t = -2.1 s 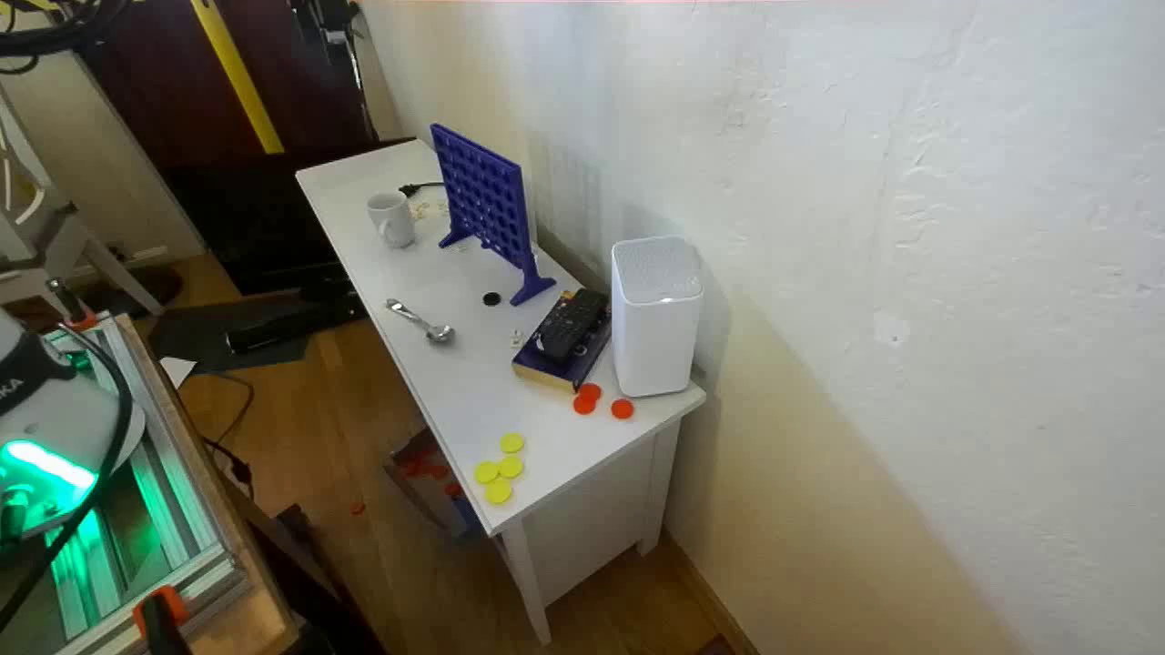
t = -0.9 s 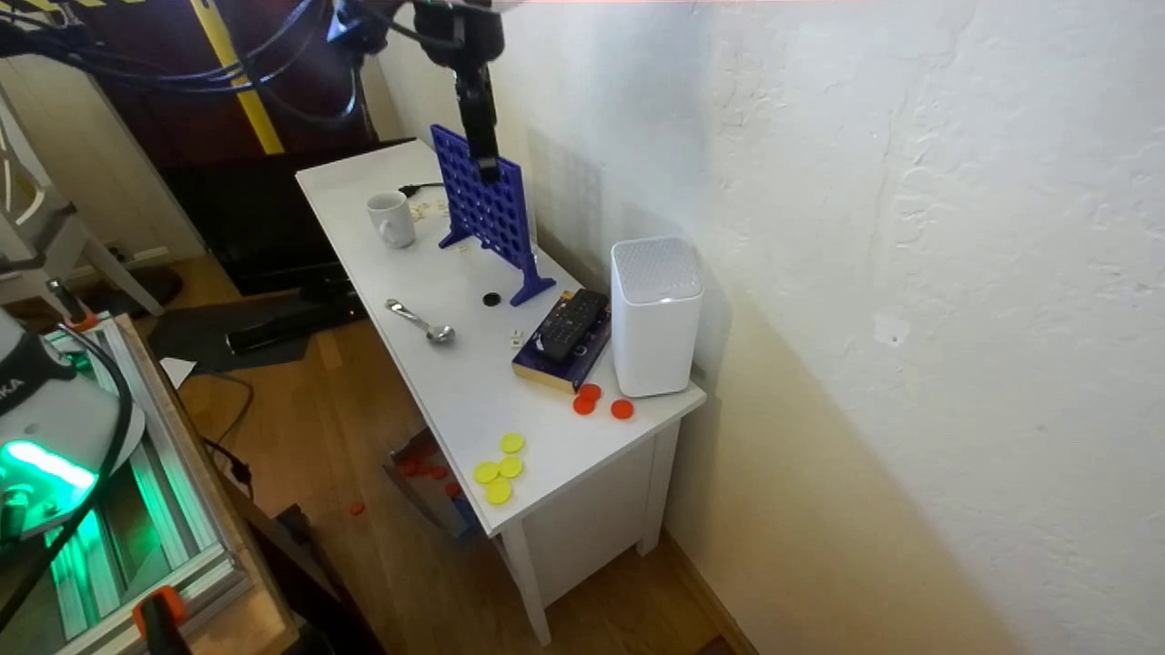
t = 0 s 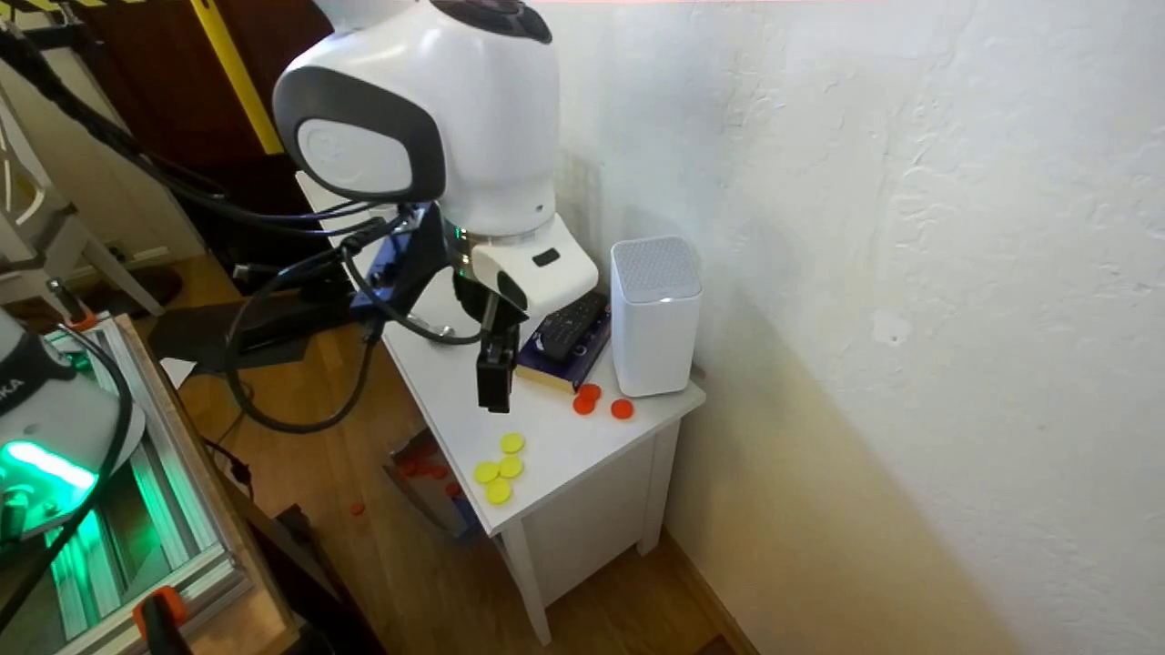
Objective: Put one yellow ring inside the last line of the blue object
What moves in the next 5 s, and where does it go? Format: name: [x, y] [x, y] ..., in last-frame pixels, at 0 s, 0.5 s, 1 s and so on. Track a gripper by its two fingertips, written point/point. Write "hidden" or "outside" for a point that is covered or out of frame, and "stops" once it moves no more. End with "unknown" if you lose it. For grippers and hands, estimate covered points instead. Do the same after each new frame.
gripper: [499, 409]/[510, 348] [491, 418]/[492, 360] [462, 454]/[440, 398] [462, 443]/[432, 392] [487, 432]/[446, 394] [500, 438]/[456, 401] [503, 436]/[458, 400] [520, 427]/[473, 395] [531, 432]/[483, 400] [539, 446]/[492, 414] [536, 453]/[493, 422]

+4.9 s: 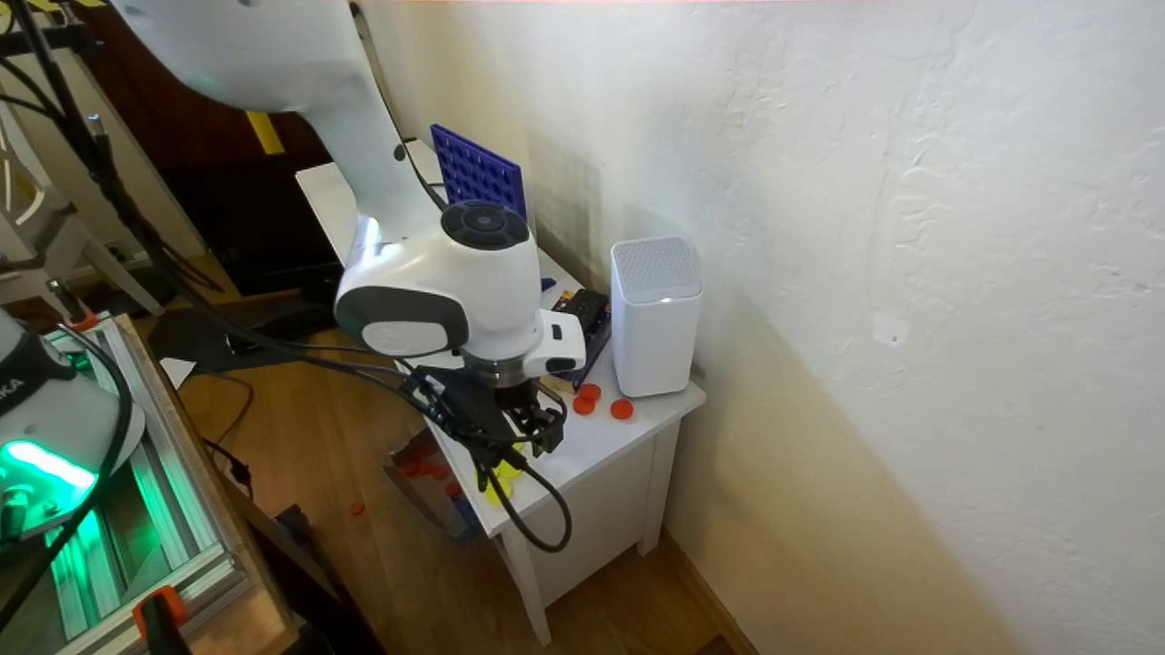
yellow disc: [512, 442] [512, 442] [513, 444] [515, 442] [476, 390] [440, 321] hidden hidden hidden [428, 106] [432, 105]
gripper: [537, 452]/[494, 421] [532, 456]/[490, 426] [530, 453]/[492, 426] [528, 447]/[508, 434] [501, 402]/[484, 391] [450, 323]/[435, 308] [471, 249]/[456, 234] [473, 186]/[456, 172] [458, 170]/[441, 155] [448, 138]/[429, 127] [448, 92]/[428, 85]

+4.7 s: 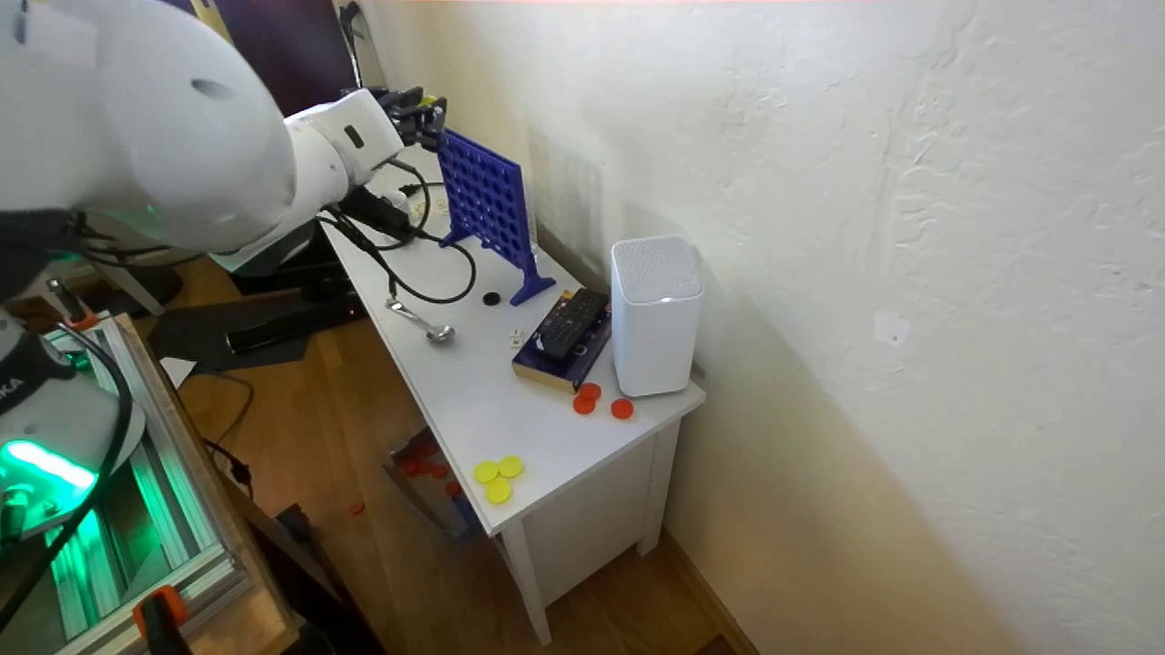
yellow disc: [428, 106] [436, 105] [445, 104] [471, 97] [482, 103] [475, 117] [492, 121] [515, 130] [517, 139] [491, 142] [476, 142]
gripper: [442, 106]/[421, 96] [448, 99]/[429, 93] [457, 103]/[438, 97] [471, 92]/[452, 87] [499, 92]/[481, 89] [476, 110]/[459, 109] [499, 111]/[482, 111] [524, 123]/[508, 123] [526, 126]/[510, 126] [500, 136]/[484, 134] [480, 124]/[463, 121]

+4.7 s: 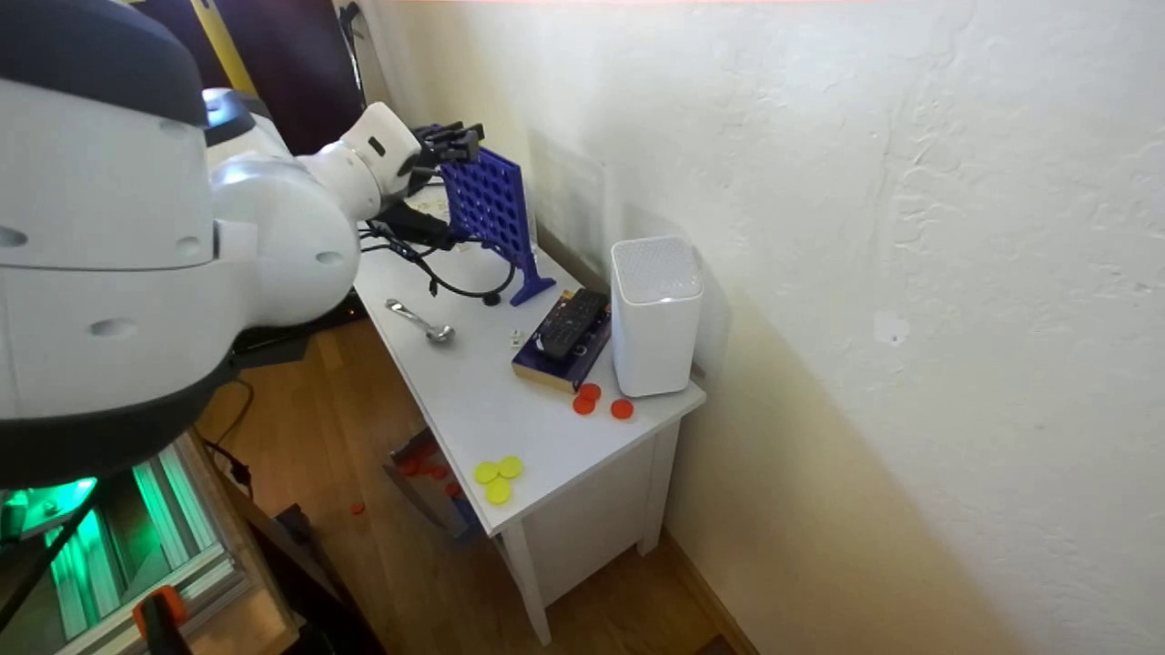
yellow disc: [471, 142] [481, 142] [490, 142] [496, 143] [502, 148] [507, 153] [506, 156] [504, 158] hidden hidden hidden
gripper: [479, 132]/[463, 130] [494, 117]/[477, 115] [497, 131]/[480, 127] [505, 130]/[488, 127] [513, 135]/[496, 132] [515, 142]/[499, 139] [515, 147]/[499, 144] [512, 148]/[496, 145] [519, 150]/[484, 145] [512, 138]/[467, 129] [449, 4]/[398, 9]

